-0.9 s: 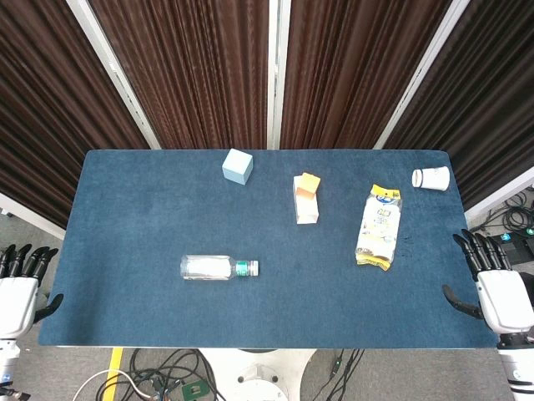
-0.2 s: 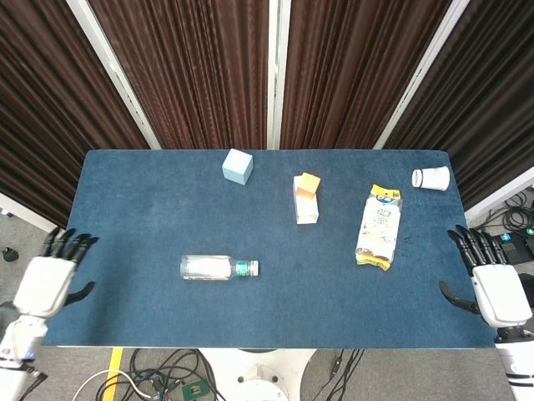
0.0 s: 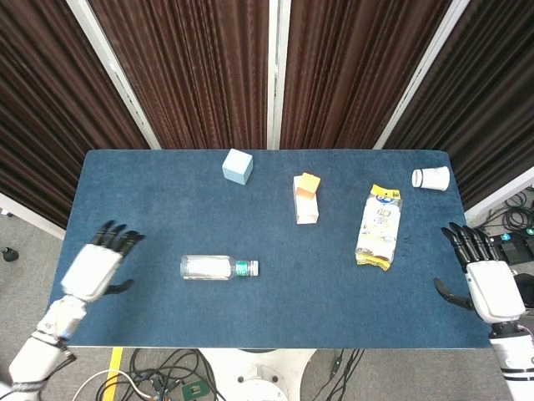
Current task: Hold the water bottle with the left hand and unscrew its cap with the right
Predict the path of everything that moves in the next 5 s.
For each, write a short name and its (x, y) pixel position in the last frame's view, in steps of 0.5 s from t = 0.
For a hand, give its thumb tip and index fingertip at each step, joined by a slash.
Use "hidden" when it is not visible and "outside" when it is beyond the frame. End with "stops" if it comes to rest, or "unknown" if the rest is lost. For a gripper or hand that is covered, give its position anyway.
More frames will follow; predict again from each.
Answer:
clear plastic water bottle: (218, 267) (218, 267) (218, 267) (222, 269) (239, 267) (256, 271) stops
white bottle cap: (255, 268) (255, 268) (255, 268) (256, 264) (278, 256) (296, 262) stops
left robot hand: (133, 281)/(144, 236) (191, 287)/(209, 244) (203, 283)/(215, 251) (212, 283)/(219, 255) (234, 284)/(237, 252) (250, 288)/(255, 256) stops
right robot hand: (435, 279)/(442, 228) (432, 277)/(439, 226) (434, 279)/(440, 229) (436, 280)/(443, 230) (397, 275)/(390, 228) (333, 285)/(314, 237) (317, 292)/(296, 245) (309, 295)/(287, 249) (313, 292)/(290, 246) stops

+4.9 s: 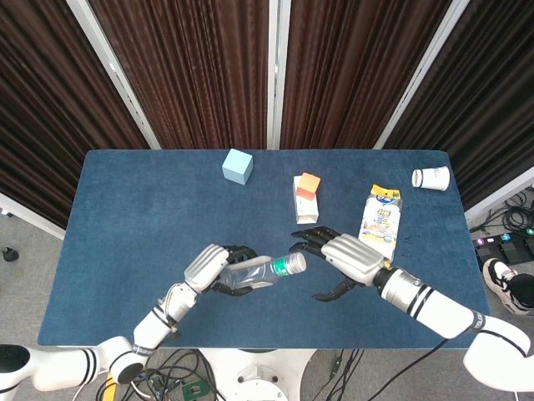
clear plastic water bottle: (258, 272) (258, 272) (258, 272) (259, 271) (257, 270) (257, 271) (258, 271) (257, 270) (256, 270) (246, 266) (224, 266)
white bottle cap: (298, 262) (298, 262) (299, 263) (300, 262) (298, 260) (299, 262) (300, 261) (301, 260) (298, 259) (311, 253) (327, 261)
left robot hand: (252, 289)/(256, 256) (252, 289)/(256, 256) (253, 289)/(257, 257) (254, 289)/(257, 257) (252, 288)/(255, 255) (251, 289)/(255, 256) (251, 288)/(255, 256) (251, 287)/(255, 255) (251, 287)/(255, 255) (241, 283)/(245, 252) (214, 281)/(223, 251)
right robot hand: (313, 296)/(290, 250) (313, 296)/(290, 251) (312, 289)/(290, 249) (309, 275)/(290, 247) (311, 274)/(293, 249) (311, 277)/(292, 252) (310, 277)/(292, 250) (308, 274)/(291, 249) (305, 269)/(291, 248) (316, 263)/(304, 243) (332, 270)/(321, 252)

